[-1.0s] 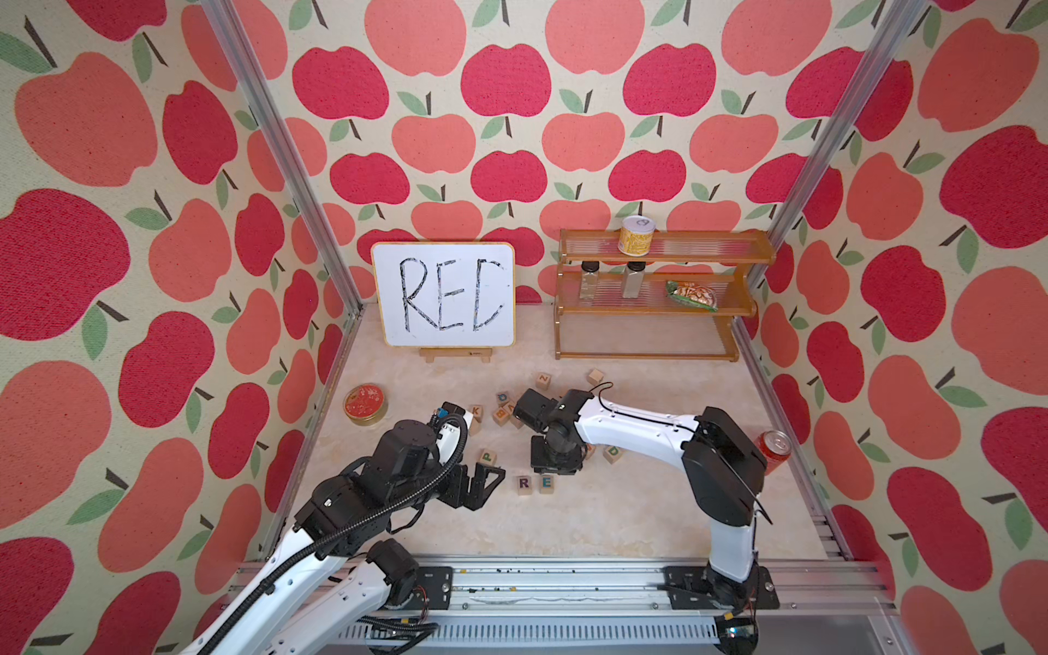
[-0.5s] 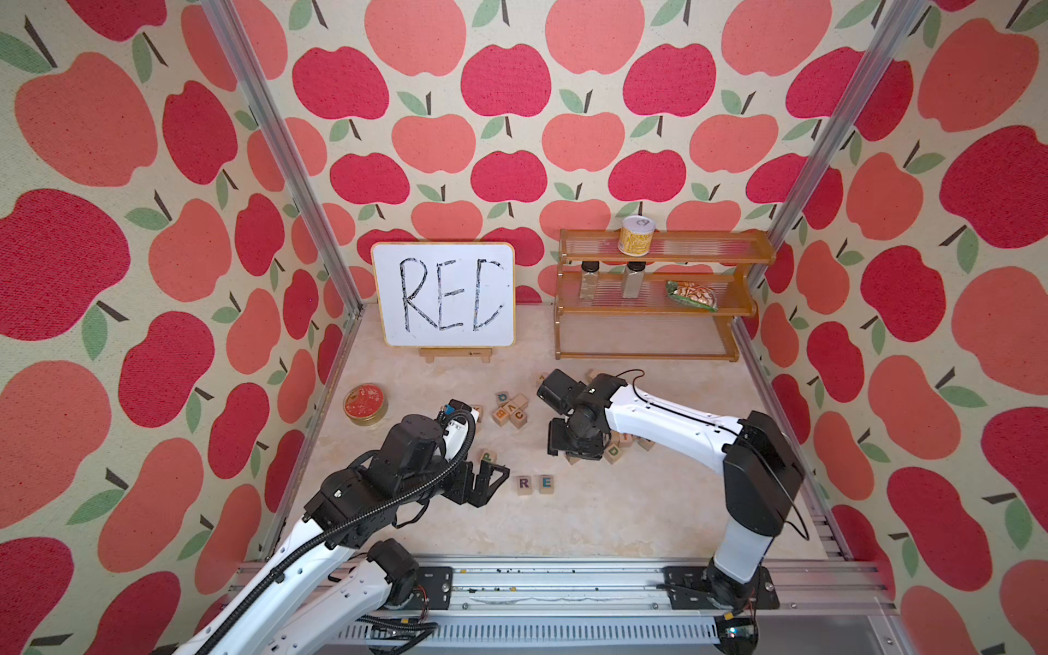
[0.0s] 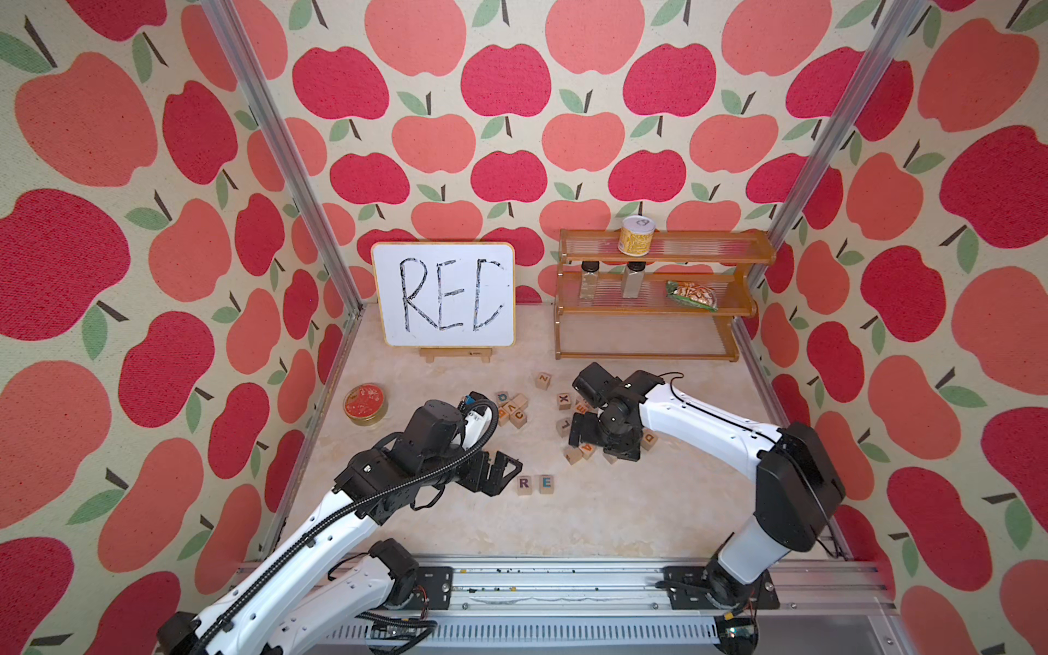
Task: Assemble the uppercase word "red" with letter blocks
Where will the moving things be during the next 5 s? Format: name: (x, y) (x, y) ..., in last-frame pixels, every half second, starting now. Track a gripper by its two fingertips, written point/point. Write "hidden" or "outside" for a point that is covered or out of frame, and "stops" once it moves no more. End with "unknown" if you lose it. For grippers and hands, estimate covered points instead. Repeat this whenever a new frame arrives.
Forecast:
wooden block with green D: (612, 452) (612, 452) (612, 452) (612, 452) (611, 454) (605, 458) (594, 462) (582, 466) (572, 472) (567, 480) (567, 483)
robot's left gripper: (482, 449)/(518, 466) (498, 443)/(532, 460) (505, 433)/(538, 449) (503, 428)/(536, 441) (503, 427)/(536, 440) (498, 426)/(531, 441) (489, 434)/(523, 449) (477, 444)/(513, 458) (468, 455)/(505, 467) stops
robot's right gripper: (575, 444)/(617, 456) (599, 447)/(635, 462) (605, 444)/(632, 458) (605, 450)/(622, 458) (608, 453)/(621, 459) (601, 460)/(614, 464) (588, 465)/(602, 468) (576, 468)/(589, 470) (563, 476)/(577, 477) (558, 484)/(571, 484) (558, 484)/(571, 485)

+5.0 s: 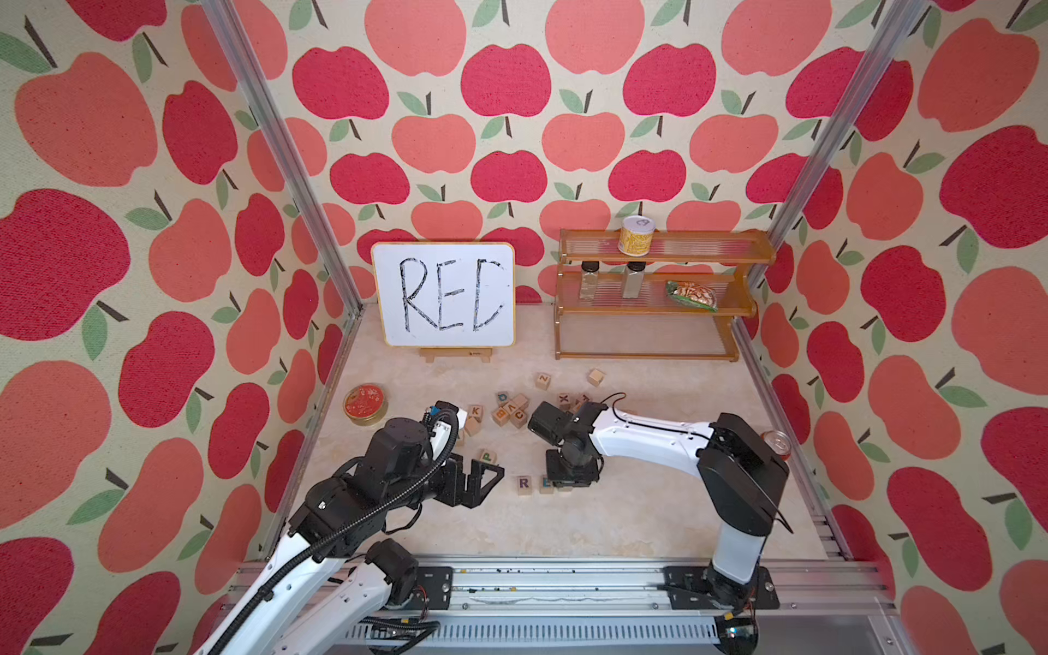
robot's left gripper: (463, 460)/(501, 472) (463, 461)/(501, 473) (464, 461)/(501, 473) (463, 459)/(501, 470) (462, 442)/(502, 451) (429, 432)/(471, 430) (390, 426)/(430, 414) (366, 416)/(405, 400) (384, 398)/(421, 390) (392, 395)/(429, 391) (392, 394)/(430, 391)
robot's right gripper: (558, 484)/(571, 485) (559, 486)/(574, 485) (559, 484)/(577, 484) (560, 476)/(582, 475) (569, 450)/(612, 451) (622, 424)/(667, 429) (662, 409)/(707, 411) (679, 399)/(723, 401) (675, 386)/(717, 388) stops

